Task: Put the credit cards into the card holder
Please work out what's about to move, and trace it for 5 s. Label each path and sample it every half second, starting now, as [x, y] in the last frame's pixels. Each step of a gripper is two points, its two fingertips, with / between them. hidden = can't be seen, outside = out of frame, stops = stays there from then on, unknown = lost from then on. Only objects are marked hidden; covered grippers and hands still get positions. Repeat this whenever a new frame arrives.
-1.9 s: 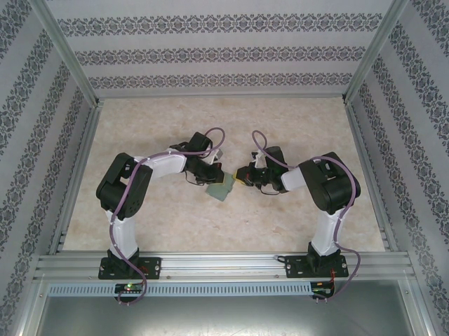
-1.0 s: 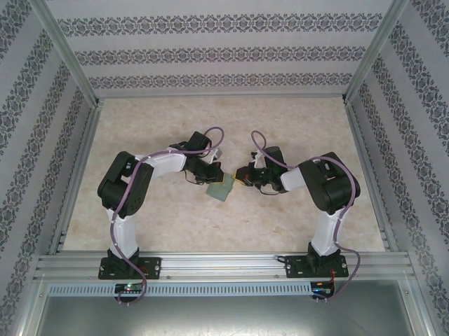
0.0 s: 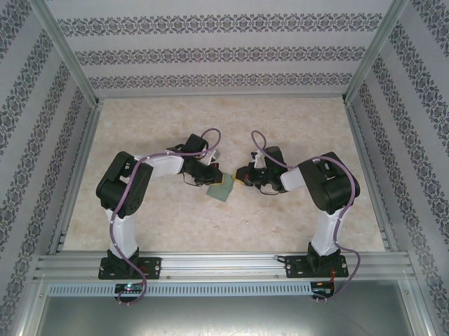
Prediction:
robot's left gripper: [222, 183]/[222, 183] [223, 183]/[223, 183] [223, 183]/[223, 183] [222, 183]/[223, 183] [222, 183]/[223, 183] [222, 183]/[223, 183] [222, 185]/[223, 185] [221, 186]/[224, 185] [209, 161]/[221, 161] [153, 154]/[178, 156] [125, 164]/[150, 163]
robot's right gripper: [233, 177]/[233, 177] [231, 171]/[231, 171] [227, 183]/[227, 183] [225, 186]/[225, 186] [225, 181]/[225, 181] [226, 183]/[226, 183] [226, 186]/[226, 186] [228, 182]/[228, 182] [241, 159]/[258, 159] [274, 153]/[301, 149] [290, 171]/[316, 168]

